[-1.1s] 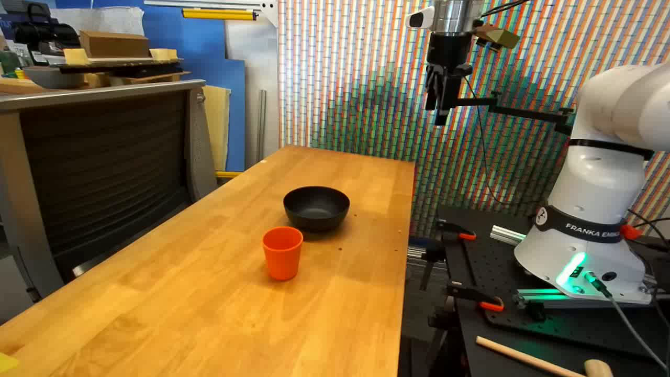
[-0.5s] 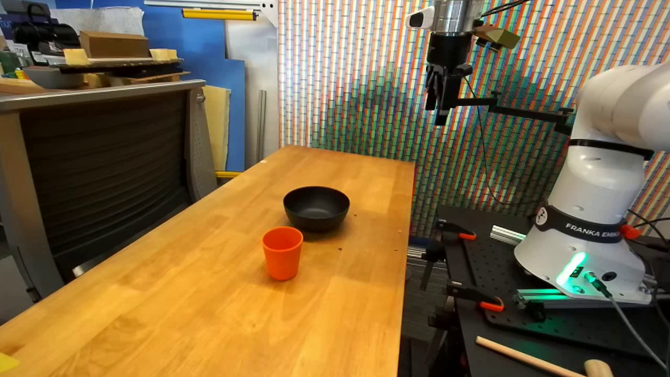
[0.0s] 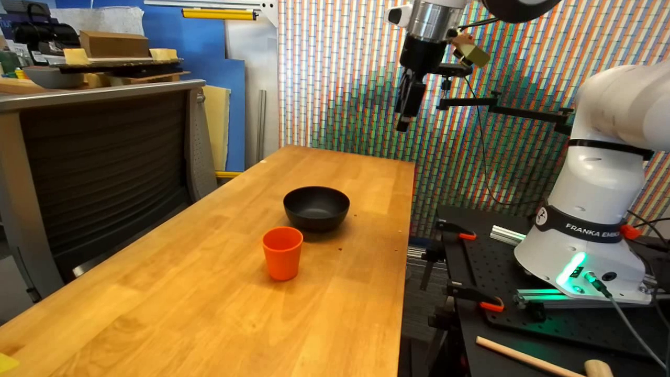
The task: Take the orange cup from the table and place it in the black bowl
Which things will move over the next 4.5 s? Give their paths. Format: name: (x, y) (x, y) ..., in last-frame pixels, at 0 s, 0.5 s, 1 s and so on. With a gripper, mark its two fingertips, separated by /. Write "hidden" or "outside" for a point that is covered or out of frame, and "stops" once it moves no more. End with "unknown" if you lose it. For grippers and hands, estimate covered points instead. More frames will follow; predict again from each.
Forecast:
orange cup: (283, 253) (283, 253) (283, 253) (279, 252) (270, 245) (282, 220) (300, 159) (311, 170) (318, 200) (318, 206)
gripper: (397, 112)/(399, 130) (347, 158)/(341, 183) (305, 185)/(296, 218) (282, 222)/(274, 252) (275, 241)/(274, 249) (289, 220)/(289, 221) (308, 160)/(308, 160) (322, 176)/(321, 176) (327, 207)/(325, 208) (318, 167)/(308, 176)

